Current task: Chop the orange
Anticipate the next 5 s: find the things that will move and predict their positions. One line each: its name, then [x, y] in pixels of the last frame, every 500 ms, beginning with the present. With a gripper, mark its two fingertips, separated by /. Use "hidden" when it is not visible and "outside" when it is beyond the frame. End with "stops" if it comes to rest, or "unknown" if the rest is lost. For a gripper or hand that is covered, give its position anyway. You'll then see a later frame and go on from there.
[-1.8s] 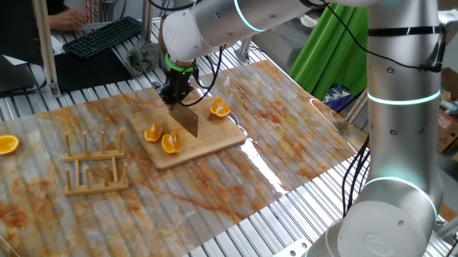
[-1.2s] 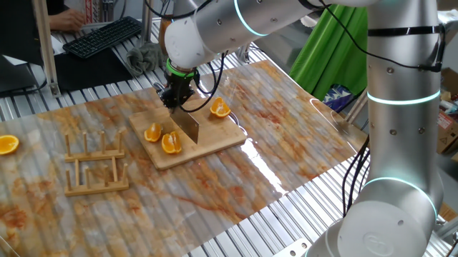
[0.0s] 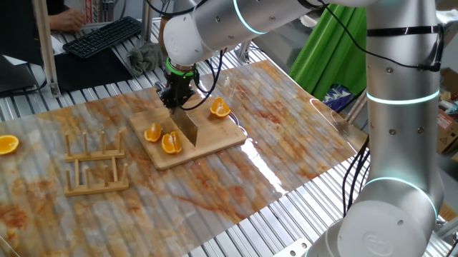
gripper: [171, 112]/[171, 112] [168, 113]/[174, 112] [168, 115]/[174, 113] [171, 114]/[171, 114] [171, 114]/[171, 114] [171, 114]/[171, 114] [171, 112]/[171, 112] [172, 112]/[172, 112] [171, 113]/[171, 113] [171, 117]/[172, 117] [172, 122]/[172, 121]

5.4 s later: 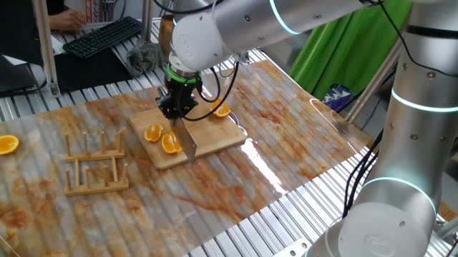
steel cleaver: [182, 133] [180, 138] [179, 143] [180, 146] [180, 147] [180, 148] [180, 149] stops
gripper: [171, 124]/[172, 124] [171, 128]/[172, 128] [169, 132]/[169, 132] [169, 135]/[169, 135] [169, 137]/[169, 137] stops

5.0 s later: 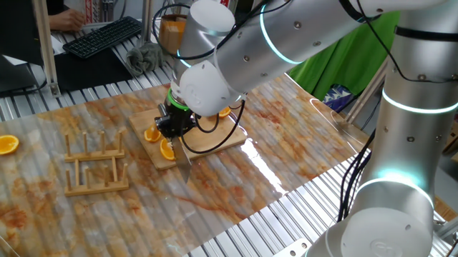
steel cleaver: [179, 152] [178, 152] [173, 145] [173, 138] [173, 134] [174, 135] [177, 139] [179, 145] [180, 150] stops
large orange piece: [170, 148] [170, 148] [167, 143] [168, 137] [170, 136] [170, 137] [170, 138] [170, 139] stops
gripper: [169, 141]/[169, 141] [168, 139]/[168, 139] [164, 131]/[164, 131] [164, 121]/[164, 121] [164, 118]/[165, 118] [166, 120]/[167, 120] [168, 124]/[168, 124] [170, 130]/[170, 130] [170, 136]/[171, 136] stops

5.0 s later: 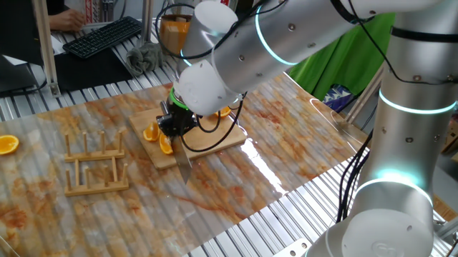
steel cleaver: [180, 153] [180, 148] [181, 137] [179, 133] [176, 133] [172, 133] [170, 138] [167, 147] [168, 153] [168, 157] [172, 153]
gripper: [171, 139]/[171, 139] [171, 133]/[172, 133] [171, 126]/[172, 126] [168, 118]/[169, 118] [167, 119]/[168, 119] [164, 123]/[164, 123] [162, 131]/[162, 131] [161, 138]/[162, 138] [161, 143]/[161, 142] [162, 142]/[162, 142] [164, 140]/[164, 140]

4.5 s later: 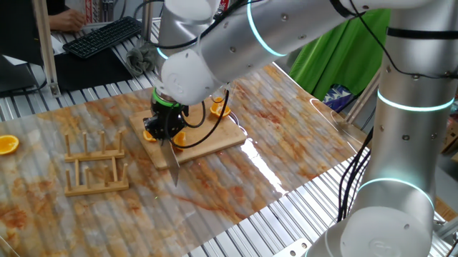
steel cleaver: [168, 157] [172, 153] [176, 149] [180, 145] [183, 138] [187, 137] [184, 134] [179, 131] [173, 129] [167, 127] [164, 127]
large orange piece: [173, 142] [176, 141] [179, 139] [182, 138] [185, 137] stops
gripper: [161, 143]/[162, 143] [163, 141]/[164, 140] [169, 136]/[169, 136] [172, 132]/[172, 132] [174, 128]/[174, 128] [177, 127]/[177, 127] [176, 125]/[176, 125] [168, 119]/[168, 119] [164, 116]/[164, 116] [158, 115]/[159, 115] [156, 114]/[156, 114]

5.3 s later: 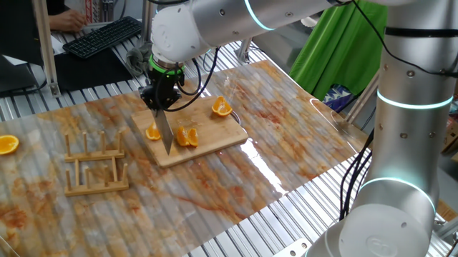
steel cleaver: [162, 128] [162, 128] [162, 129] [163, 129] [163, 130] [161, 133] [160, 136] [159, 137] stops
gripper: [155, 115]/[155, 115] [154, 115]/[154, 115] [153, 116]/[153, 116] [154, 116]/[154, 116] [155, 117]/[155, 117] [156, 120]/[156, 120] [152, 121]/[153, 120] stops

